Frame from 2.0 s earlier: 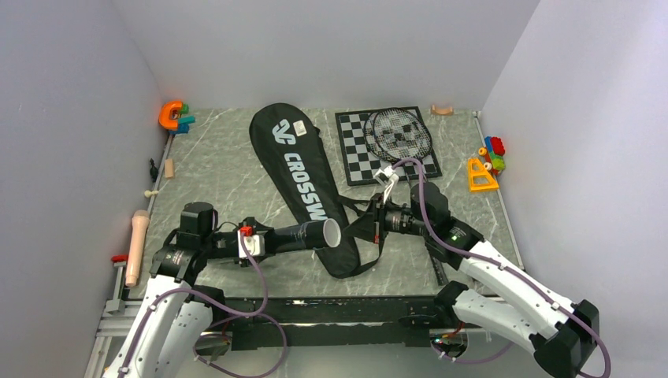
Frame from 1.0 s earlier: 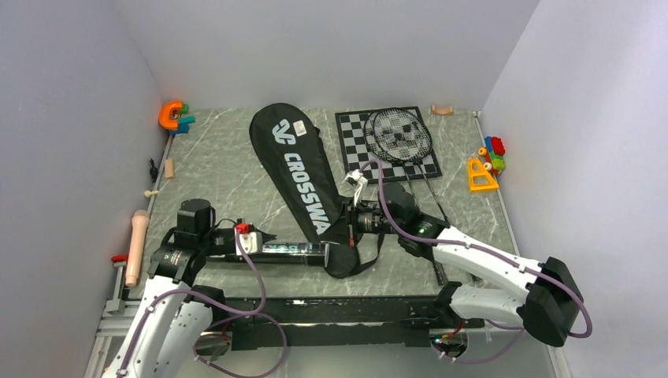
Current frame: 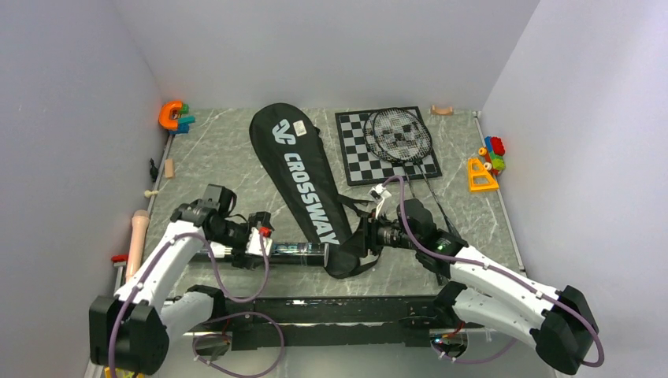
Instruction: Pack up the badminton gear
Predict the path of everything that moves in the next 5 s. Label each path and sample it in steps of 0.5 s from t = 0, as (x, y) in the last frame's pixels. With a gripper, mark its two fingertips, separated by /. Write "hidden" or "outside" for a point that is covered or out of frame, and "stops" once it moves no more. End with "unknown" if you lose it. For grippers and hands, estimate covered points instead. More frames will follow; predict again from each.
black shuttlecock tube: (257, 253) (257, 253) (257, 254) (257, 253) (265, 247) (268, 243) (269, 243) (269, 244) (268, 243) (267, 230) (249, 206)
robot's left gripper: (274, 232)/(265, 263) (271, 243)/(259, 270) (268, 248)/(263, 274) (266, 248)/(265, 268) (271, 237)/(272, 259) (276, 236)/(277, 258) (279, 236)/(279, 258) (280, 237)/(279, 260) (277, 237)/(278, 258) (280, 226)/(283, 247) (239, 183)/(254, 197)
robot's right gripper: (339, 247)/(346, 243) (341, 248)/(349, 244) (341, 248)/(350, 244) (342, 247)/(350, 244) (343, 236)/(350, 233) (349, 230)/(351, 230) (345, 226)/(345, 226) (336, 226)/(336, 226) (325, 219)/(325, 219) (333, 216)/(334, 216) (359, 183)/(382, 183)

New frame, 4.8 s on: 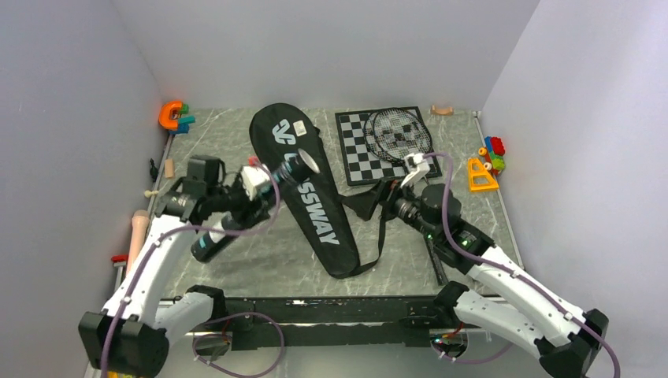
black shuttlecock tube: (256, 206) (234, 206) (212, 206) stops
robot's left gripper: (261, 198)/(270, 216) (217, 187)/(234, 193) (209, 196)/(228, 199) (202, 165)/(229, 169) (252, 180)/(276, 191) (265, 192)/(289, 202) (273, 193)/(296, 201) (298, 192)/(320, 203) (305, 194)/(320, 201) (315, 198)/(315, 198) (303, 183)/(303, 183)
robot's right gripper: (347, 197)/(368, 193) (359, 195)/(384, 197) (355, 207)/(380, 209) (343, 208)/(369, 211) (333, 227)/(353, 228) (327, 234)/(333, 234) (311, 237)/(327, 236) (347, 208)/(360, 211) (352, 215)/(364, 218) (354, 218)/(364, 221) (350, 214)/(359, 217)

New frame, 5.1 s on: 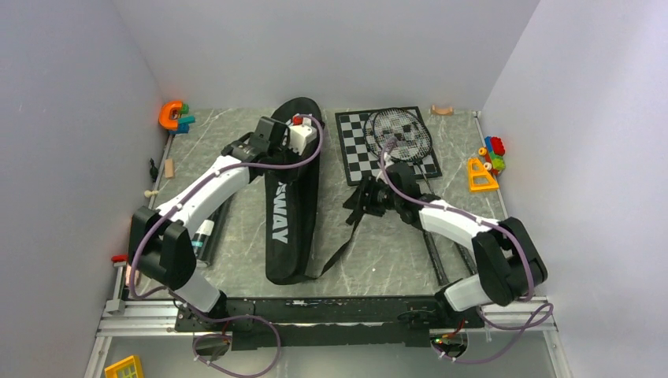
black Crossway racket bag: (293, 188) (282, 195) (278, 196) (278, 196) (278, 196) (278, 195) (285, 195) stops
robot's left gripper: (298, 178)/(298, 178) (288, 181)/(288, 181) (284, 187)/(286, 189) (291, 200)/(299, 206) (297, 203)/(299, 205) (296, 200)/(296, 200) (294, 178)/(294, 178) (291, 178)/(291, 178) (289, 184)/(291, 185) (296, 199)/(303, 204) (293, 206)/(299, 212)
robot's right gripper: (344, 205)/(355, 209) (389, 156)/(408, 167) (395, 177)/(415, 186) (377, 186)/(398, 194) (376, 186)/(396, 194) (375, 185)/(392, 192) (350, 186)/(369, 193) (408, 157)/(428, 170) (391, 182)/(413, 190) (358, 174)/(376, 182) (353, 176)/(372, 186)

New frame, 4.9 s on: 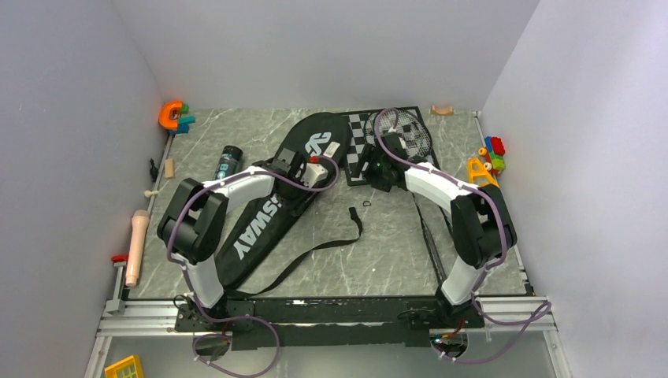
robot's left gripper: (292, 205)/(300, 213) (296, 208)/(296, 208) (297, 188)/(297, 188) (296, 184)/(296, 184) (296, 184)/(296, 184) (295, 184)/(295, 184) (293, 189)/(293, 189) (293, 189)/(293, 189) (293, 188)/(293, 188) (288, 188)/(299, 196) (297, 187)/(307, 196)
robot's right gripper: (353, 175)/(372, 185) (354, 178)/(372, 188) (343, 179)/(362, 188) (324, 177)/(343, 185) (321, 175)/(339, 183) (316, 167)/(332, 180) (314, 168)/(328, 182) (314, 166)/(328, 181) (311, 168)/(319, 179) (315, 172)/(315, 173) (313, 171)/(314, 171)

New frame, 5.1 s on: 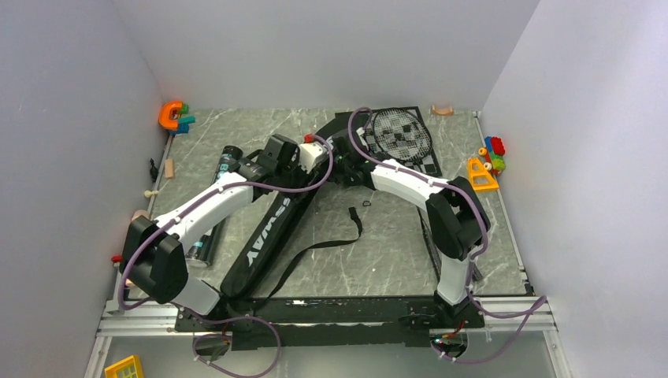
black Crossway racket bag: (292, 196) (292, 196) (293, 196) (292, 197) (285, 202) (278, 205) (272, 199) (269, 197) stops
black badminton racket: (408, 181) (408, 181) (408, 181) (408, 181) (408, 181) (408, 181) (408, 181) (408, 181) (408, 181) (407, 180) (390, 178)
robot's left gripper: (296, 185)/(306, 194) (299, 184)/(308, 193) (304, 185)/(314, 195) (299, 180)/(309, 189) (289, 191)/(291, 193) (283, 186)/(283, 186) (273, 177)/(273, 177) stops
robot's right gripper: (313, 171)/(313, 172) (313, 168)/(313, 169) (312, 169)/(312, 170) (311, 169)/(312, 170) (310, 169)/(312, 171) (311, 157)/(325, 171) (382, 134)/(403, 151) (429, 168)/(453, 185) (427, 178)/(449, 189) (418, 184)/(435, 190) (409, 181)/(414, 182)

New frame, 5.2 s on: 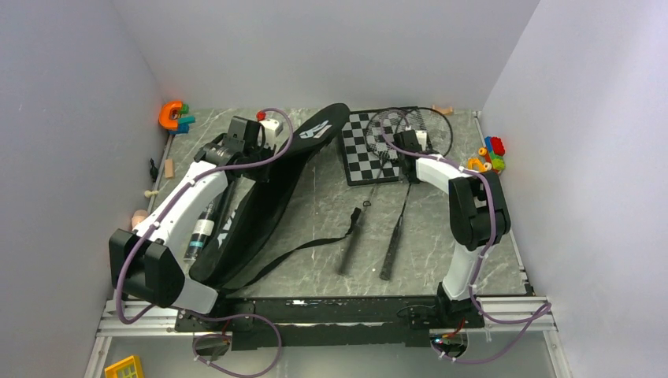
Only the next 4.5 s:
black Crossway racket bag: (267, 194) (266, 192) (265, 191) (269, 197) (273, 196) (279, 194) (282, 190) (288, 190) (292, 190) (294, 190)
black badminton racket: (412, 178) (382, 196) (352, 223) (344, 251) (342, 260) (336, 254) (322, 229) (312, 211) (307, 205) (307, 201)
black badminton racket: (376, 176) (366, 172) (363, 170) (357, 173) stops
robot's left gripper: (268, 175)/(268, 175) (267, 175)/(267, 175) (268, 177)/(268, 177) (272, 177)/(272, 177) (274, 178)/(274, 178) (281, 171)/(281, 171) (292, 179)/(292, 179) (293, 177)/(293, 177) (296, 175)/(296, 175) (300, 180)/(300, 180)
robot's right gripper: (412, 180)/(412, 180) (396, 175)/(396, 175) (352, 229)/(353, 229) (348, 255)/(348, 255) (349, 265)/(349, 265) (334, 260)/(334, 259) (319, 218)/(319, 218) (308, 196)/(308, 196) (302, 195)/(302, 195) (305, 189)/(306, 189)

